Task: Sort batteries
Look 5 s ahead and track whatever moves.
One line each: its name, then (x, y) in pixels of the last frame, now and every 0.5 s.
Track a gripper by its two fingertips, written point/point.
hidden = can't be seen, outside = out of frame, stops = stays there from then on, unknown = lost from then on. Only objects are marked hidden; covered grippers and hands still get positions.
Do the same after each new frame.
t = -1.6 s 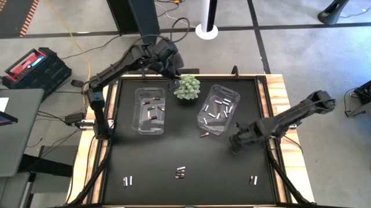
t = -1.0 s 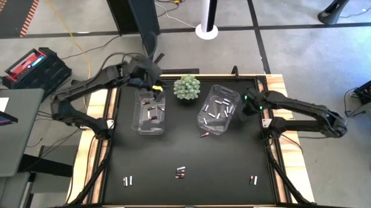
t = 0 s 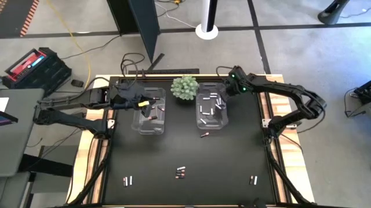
left gripper: (146, 117)/(154, 106) (146, 118)/(154, 107) (146, 120)/(154, 109) (146, 122)/(153, 113) (143, 132)/(151, 124) (135, 158)/(145, 153) (132, 175)/(143, 170) (130, 179)/(140, 174) (129, 181)/(137, 178) (129, 181)/(135, 179) (129, 181)/(134, 180)
right gripper: (223, 101)/(225, 102) (229, 103)/(231, 104) (235, 114)/(237, 114) (240, 138)/(242, 138) (244, 160)/(247, 161) (247, 176)/(249, 177) (249, 186)/(251, 187) stops

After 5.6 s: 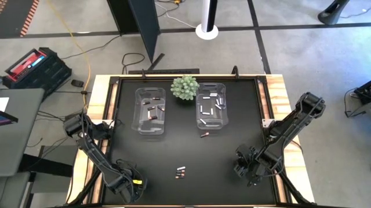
left gripper: (129, 181)/(133, 180) (129, 181)/(133, 180) (151, 156)/(154, 155) (172, 130)/(175, 129) (192, 115)/(195, 113) (204, 110)/(206, 107) (205, 109)/(206, 106) (205, 110)/(207, 105) (203, 108)/(207, 102) (195, 104)/(200, 99) (176, 129)/(182, 125)
right gripper: (248, 185)/(250, 186) (248, 186)/(250, 187) (244, 183)/(247, 184) (241, 180)/(244, 181) (233, 172)/(236, 172) (226, 163)/(229, 165) (225, 162)/(228, 163) (225, 161)/(227, 162) (225, 161)/(227, 163) (226, 163)/(228, 164) (227, 167)/(230, 168)

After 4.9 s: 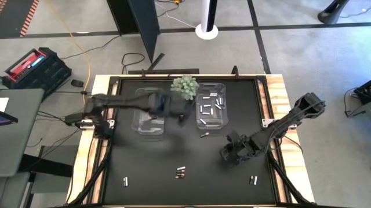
black and copper battery: (124, 183) hidden hidden hidden hidden hidden hidden hidden hidden hidden (107, 184)
left gripper: (180, 126)/(185, 121) (162, 143)/(168, 139) (145, 161)/(151, 158) (127, 178)/(134, 176) (126, 180)/(133, 177) (125, 181)/(131, 179) (123, 183)/(130, 181) (124, 183)/(129, 181) (124, 183)/(128, 181) (124, 182)/(128, 181) (130, 176)/(133, 175)
right gripper: (227, 166)/(230, 168) (228, 169)/(231, 170) (230, 171)/(232, 172) (231, 173)/(233, 174) stops

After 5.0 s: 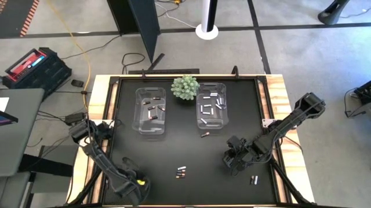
left gripper: (130, 176)/(133, 175) (147, 166)/(150, 165) (170, 148)/(172, 146) (192, 129)/(195, 128) (201, 118)/(204, 116) (208, 114)/(209, 111) (208, 113)/(210, 110) (206, 113)/(210, 107) (193, 118)/(200, 113) (152, 149)/(159, 144) (135, 166)/(142, 162)
right gripper: (231, 174)/(234, 175) (231, 174)/(233, 176) (230, 173)/(232, 174) (228, 172)/(231, 173) (224, 164)/(226, 165) (223, 162)/(225, 163) (223, 162)/(225, 163) (223, 162)/(225, 164) (225, 166)/(227, 168) (229, 173)/(231, 174) (230, 174)/(232, 175)

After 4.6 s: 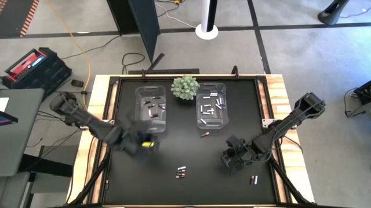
left gripper: (144, 155)/(151, 151) (133, 169)/(140, 165) (121, 182)/(128, 179) (117, 183)/(124, 181) (112, 185)/(119, 183) (109, 185)/(115, 184) (106, 185)/(112, 184) (106, 185)/(111, 184) (106, 185)/(110, 184) (106, 184)/(109, 184) (112, 179)/(116, 179)
right gripper: (230, 174)/(232, 175) (230, 174)/(232, 175) (230, 174)/(232, 175) (230, 174)/(232, 175) (230, 174)/(232, 175) (229, 174)/(232, 175) (229, 173)/(231, 174) (227, 175)/(229, 176) (225, 176)/(227, 178) (223, 178)/(225, 179) (224, 180)/(227, 181)

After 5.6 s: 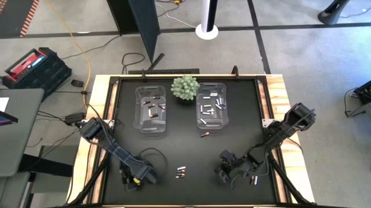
black and copper battery: (122, 174) (140, 165) (152, 149) (155, 123) hidden hidden hidden hidden hidden hidden hidden
left gripper: (120, 173)/(123, 173) (139, 164)/(142, 163) (151, 150)/(154, 149) (153, 125)/(156, 123) (152, 116)/(155, 114) (155, 116)/(158, 114) (155, 117)/(160, 114) (155, 117)/(161, 113) (154, 116)/(160, 112) (151, 114)/(157, 110) (152, 121)/(158, 117)
right gripper: (227, 181)/(229, 183) (228, 183)/(230, 184) (229, 183)/(231, 185) (227, 182)/(229, 183) (222, 177)/(224, 178) (216, 168)/(219, 169) (215, 166)/(217, 167) (215, 166)/(217, 167) (215, 166)/(217, 167) (215, 167)/(217, 168) (217, 170)/(219, 171)

